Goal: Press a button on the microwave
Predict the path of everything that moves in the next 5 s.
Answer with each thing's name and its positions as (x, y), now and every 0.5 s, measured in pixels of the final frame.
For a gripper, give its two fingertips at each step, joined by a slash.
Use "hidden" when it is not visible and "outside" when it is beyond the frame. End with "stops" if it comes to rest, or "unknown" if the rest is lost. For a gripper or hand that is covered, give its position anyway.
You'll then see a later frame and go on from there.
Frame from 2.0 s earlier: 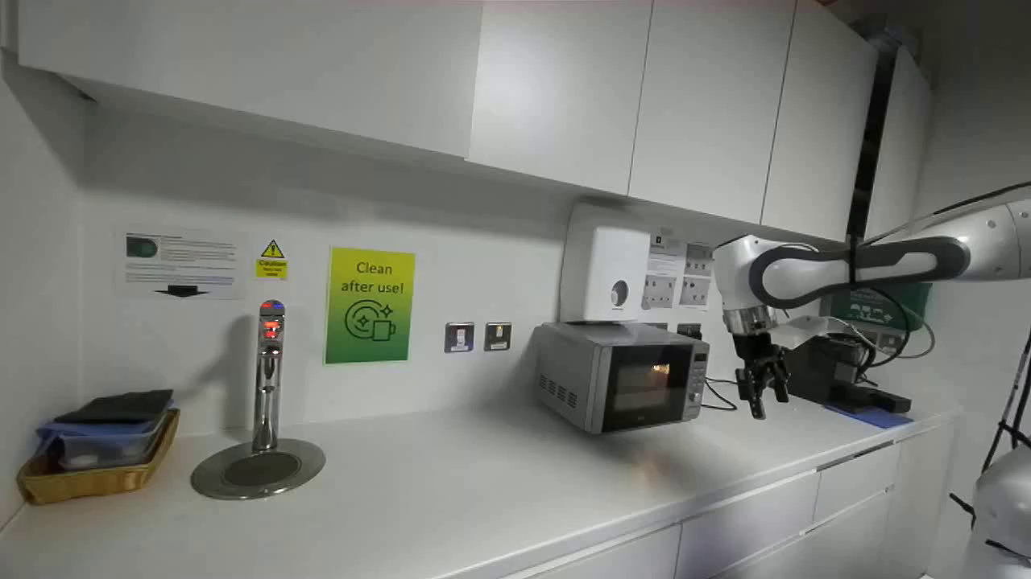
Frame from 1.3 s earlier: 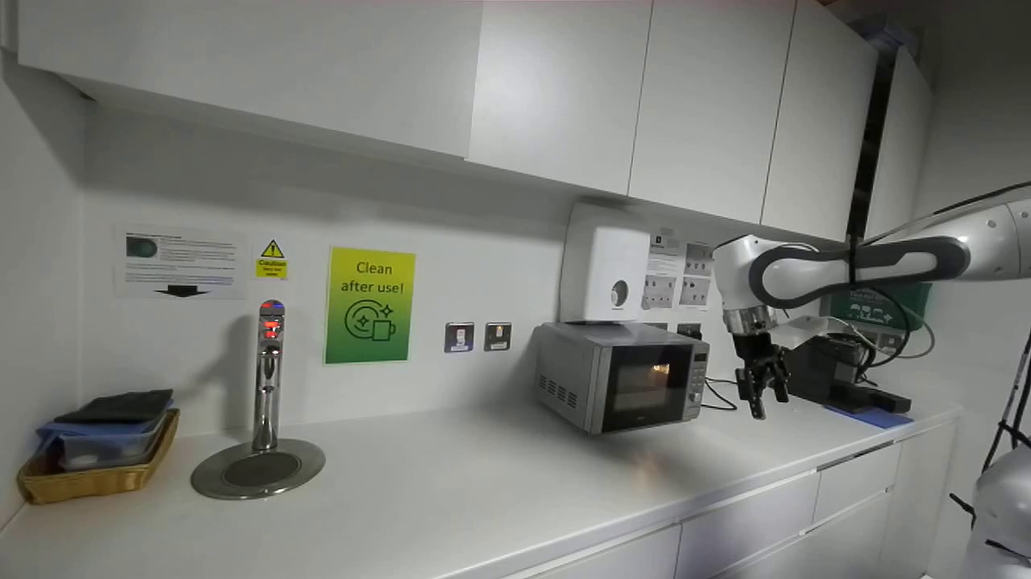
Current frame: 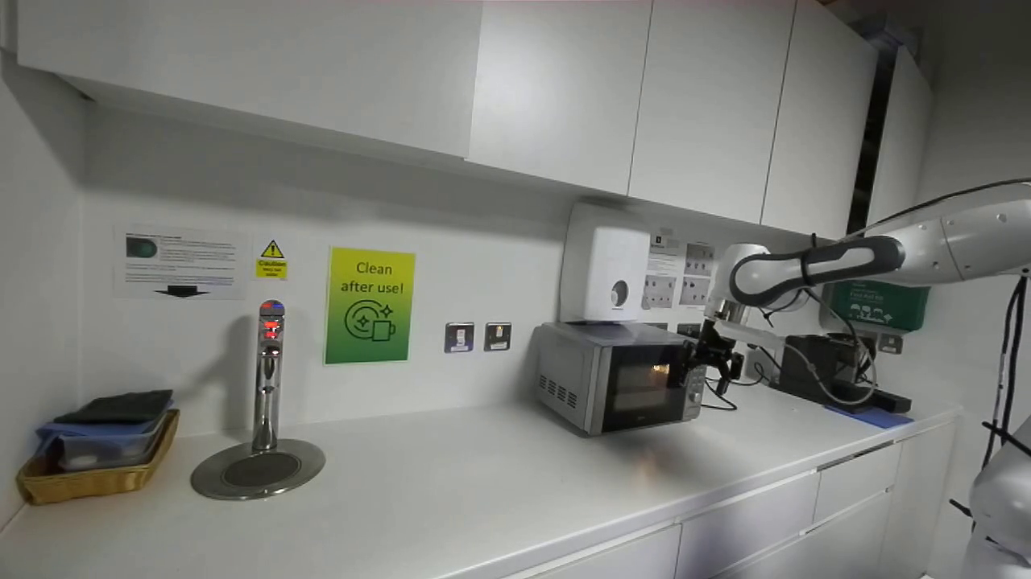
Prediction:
gripper: (717, 394)/(684, 386) (714, 386)/(680, 374) (723, 373)/(690, 357) (743, 368)/(712, 351) (752, 372)/(722, 357) (750, 374)/(723, 360) (738, 372)/(726, 365) (738, 372)/(726, 365) (738, 372)/(726, 366) (734, 380)/(734, 380) (727, 389)/(727, 389)

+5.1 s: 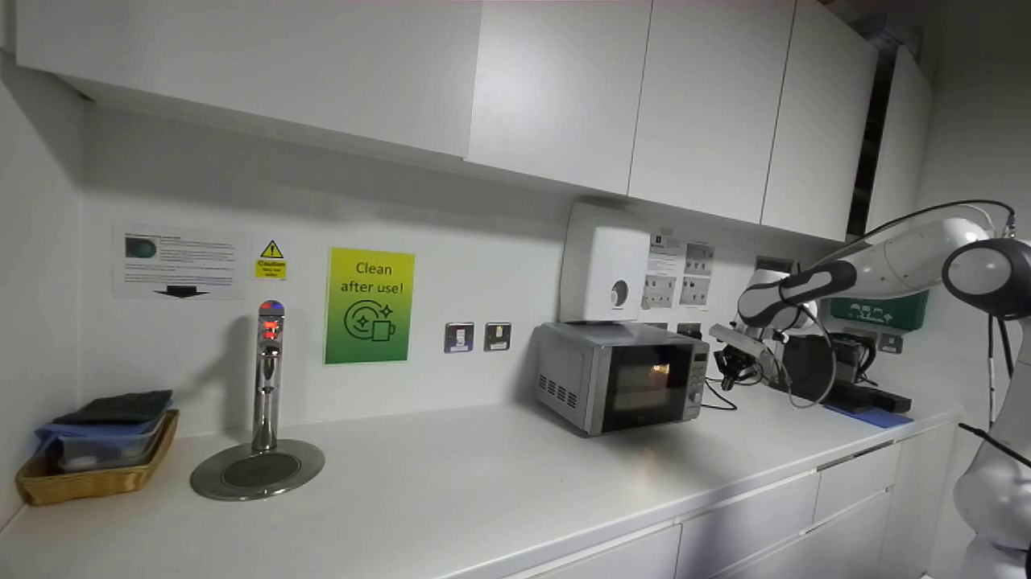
gripper: (726, 390)/(725, 390) (719, 391)/(718, 391) (710, 388)/(709, 388) (706, 392)/(706, 391) (706, 393)/(706, 393) (699, 396)/(699, 396) (695, 396)/(695, 396) (693, 393)/(693, 393) (692, 393)/(692, 393) (694, 392)/(694, 392) (701, 392)/(701, 392)

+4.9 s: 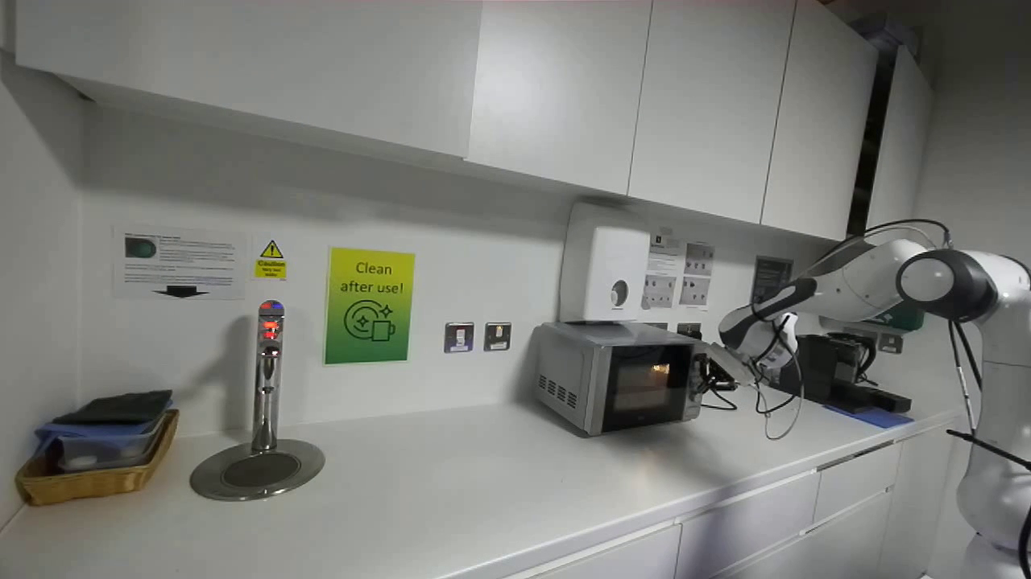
gripper: (700, 392)/(700, 392) (700, 392)/(700, 392) (696, 391)/(696, 391) (693, 388)/(693, 388) (693, 388)/(693, 388) (693, 388)/(693, 388) (693, 388)/(693, 388) (696, 388)/(696, 388) (718, 392)/(718, 391) (735, 394)/(734, 394) (753, 392)/(753, 391)

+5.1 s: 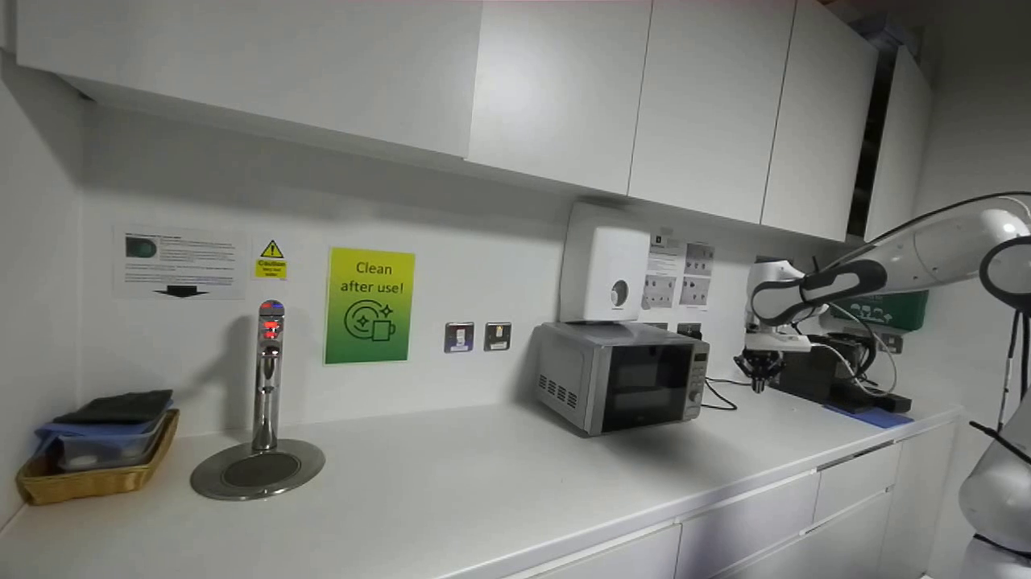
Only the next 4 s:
gripper: (757, 392)/(757, 392) (781, 393)/(781, 393) (794, 399)/(794, 399) (793, 395)/(793, 395) (792, 394)/(788, 393) (798, 393)/(781, 389) stops

